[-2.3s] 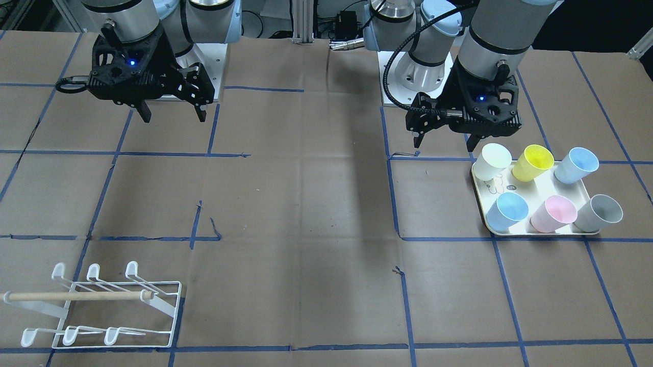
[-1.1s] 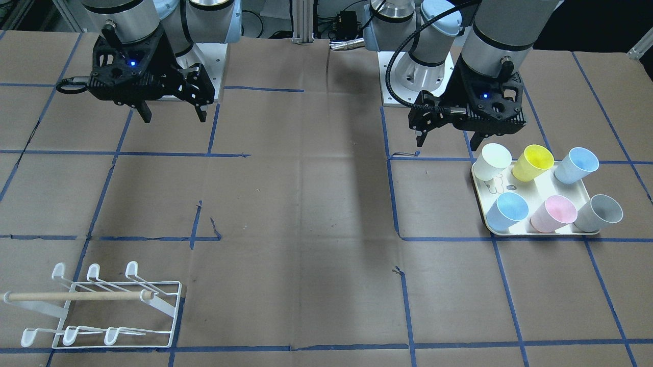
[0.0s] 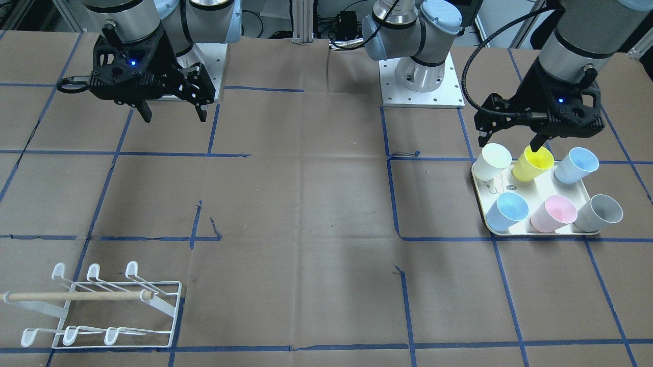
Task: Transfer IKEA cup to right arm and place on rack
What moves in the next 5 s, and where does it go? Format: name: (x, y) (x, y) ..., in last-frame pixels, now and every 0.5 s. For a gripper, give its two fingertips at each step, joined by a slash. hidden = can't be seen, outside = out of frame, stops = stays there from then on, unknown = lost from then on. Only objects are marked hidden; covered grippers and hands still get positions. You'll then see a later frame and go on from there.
light blue cup: (507, 211) (507, 211) (507, 211) (507, 211) (507, 211) (511, 212) (515, 213) (519, 214) (555, 209) (596, 197) (602, 212)
robot's left gripper: (530, 148)/(482, 145) (561, 152)/(517, 150) (547, 180)/(506, 180) (524, 205)/(487, 205) (509, 206)/(475, 205) (511, 205)/(476, 204) (513, 205)/(486, 205) (511, 206)/(510, 206) (539, 211)/(538, 211) (585, 189)/(583, 189) (594, 195)/(593, 195)
robot's right gripper: (203, 119)/(153, 120) (203, 119)/(153, 120) (203, 119)/(153, 120) (203, 119)/(154, 120) (203, 119)/(153, 120) (203, 119)/(153, 120) (203, 119)/(153, 120) (205, 132)/(156, 131) (211, 170)/(168, 168) (223, 169)/(187, 173) (238, 158)/(218, 165)

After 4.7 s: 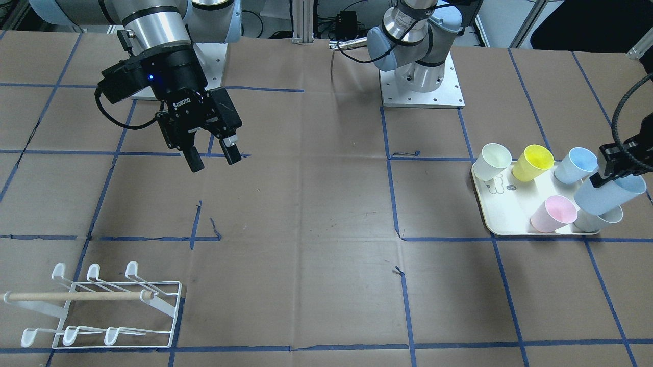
light blue cup: (610, 194) (598, 222) (542, 248) (481, 267) (424, 252) (366, 237) (348, 227) (334, 218) (325, 212) stops
robot's left gripper: (594, 184)/(593, 184) (589, 206)/(588, 206) (550, 235)/(549, 234) (468, 244)/(467, 243) (409, 226)/(408, 224) (358, 215)/(357, 214) (330, 202)/(329, 201) (321, 194)/(320, 192) stops
robot's right gripper: (234, 164)/(201, 171) (242, 154)/(228, 161) (250, 135)/(246, 148) (256, 123)/(260, 136) (255, 141)/(261, 154) (257, 166)/(263, 172) (260, 189)/(264, 191) (262, 209)/(266, 209) (286, 209)/(285, 208) (301, 204)/(298, 204) (315, 216)/(309, 214)

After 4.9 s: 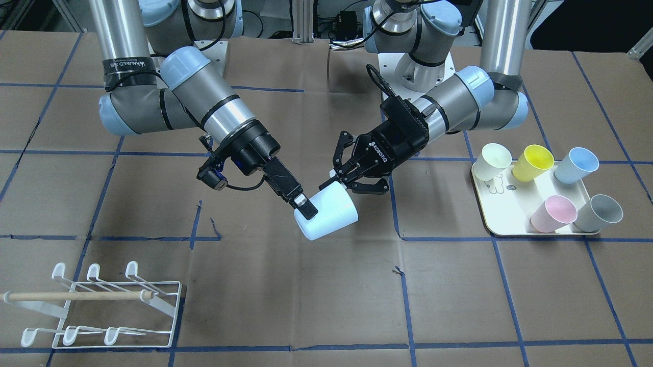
light blue cup: (325, 212) (326, 213) (327, 213) (327, 213) (328, 213) (328, 212) (312, 221) (287, 235) (245, 253) (175, 278) (104, 302)
robot's left gripper: (321, 193)/(320, 192) (321, 193)/(320, 192) (322, 194)/(321, 193) (322, 194)/(321, 193) (323, 196)/(322, 195) (338, 212)/(318, 187) (389, 219)/(353, 180) (442, 217)/(403, 177) (477, 251)/(430, 221) (488, 280)/(438, 267) (482, 257)/(433, 251)
robot's right gripper: (313, 215)/(308, 213) (322, 217)/(316, 216) (325, 220)/(318, 219) (328, 221)/(322, 220) (329, 221)/(323, 220) (329, 220)/(323, 219) (329, 220)/(323, 219) (311, 230)/(302, 234) (249, 258)/(230, 266) (169, 284)/(135, 287) (119, 303)/(73, 304)

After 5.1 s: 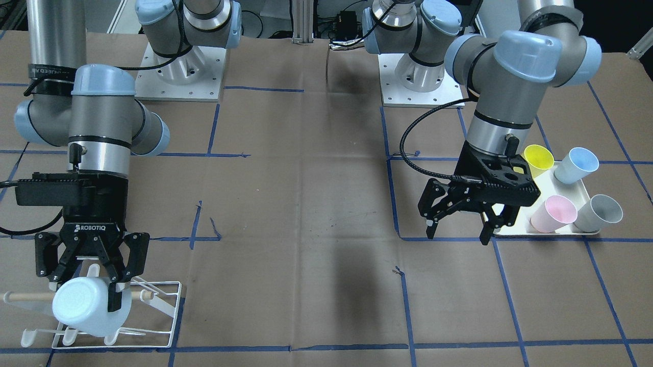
light blue cup: (92, 307) (85, 323) (82, 336) (92, 339) (105, 339) (119, 338) stops
robot's left gripper: (480, 244)/(431, 239) (476, 159)/(430, 157) (476, 130)/(431, 129) (473, 128)/(429, 127) (484, 123)/(442, 122) (513, 115)/(476, 114) (526, 115)/(492, 115) (513, 137)/(481, 137) (498, 151)/(468, 151) (496, 154)/(466, 154) (488, 157)/(472, 157)
robot's right gripper: (112, 309)/(66, 309) (94, 337)/(48, 333) (97, 345)/(53, 342) (108, 348)/(66, 345) (120, 344)/(78, 341) (126, 339)/(70, 335) (119, 339)/(61, 335) (101, 321)/(34, 317) (167, 269)/(104, 279) (269, 223)/(222, 244) (283, 212)/(262, 226)

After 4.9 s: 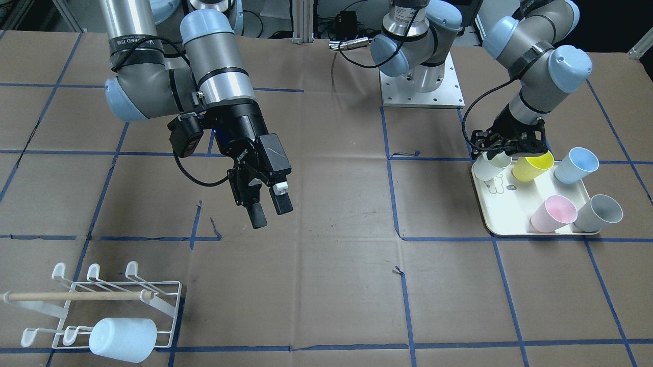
white cup: (492, 162) (495, 163) (517, 177) (542, 193) (567, 209) (536, 229) (488, 249) (436, 262) (376, 247) (360, 238) (344, 228)
robot's left gripper: (490, 157)/(471, 156) (485, 157)/(484, 157) (513, 158)/(512, 158) (565, 144)/(563, 144) (565, 181)/(563, 180) (542, 241)/(541, 240) (493, 251)/(491, 250) (430, 241)/(429, 240) (373, 226)/(372, 224) (342, 210)/(341, 209) (332, 203)/(332, 202)
robot's right gripper: (284, 213)/(261, 227) (271, 200)/(264, 217) (259, 200)/(260, 215) (258, 200)/(259, 216) (256, 199)/(257, 215) (256, 201)/(257, 216) (257, 203)/(258, 217) (261, 219)/(260, 225) (262, 221)/(261, 226) (270, 217)/(268, 223) (283, 215)/(279, 221)

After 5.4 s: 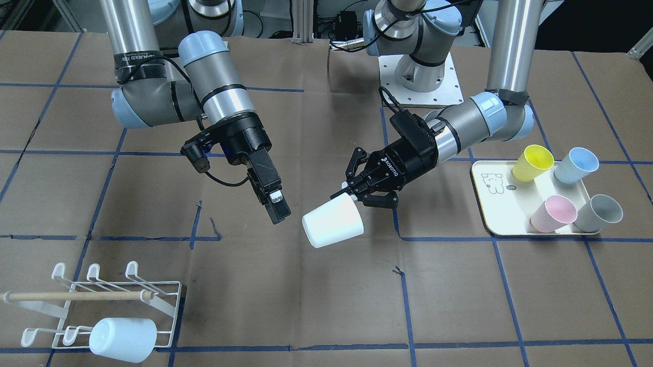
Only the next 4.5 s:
white cup: (333, 221) (335, 221) (337, 220) (337, 220) (337, 220) (337, 221) (339, 221) (345, 218) (350, 215) (352, 214)
robot's left gripper: (333, 203)/(332, 202) (335, 203)/(335, 202) (336, 202)/(335, 201) (336, 202)/(335, 200) (336, 202)/(335, 200) (336, 202)/(335, 200) (337, 203)/(335, 200) (339, 205)/(335, 200) (347, 214)/(332, 192) (384, 223)/(352, 184)
robot's right gripper: (284, 217)/(280, 222) (302, 218)/(295, 221) (315, 221)/(306, 223) (326, 227)/(315, 228) (333, 229)/(322, 230) (334, 230)/(323, 230) (334, 231)/(324, 231) (335, 234)/(327, 233) (346, 226)/(336, 227) (347, 225)/(337, 226)

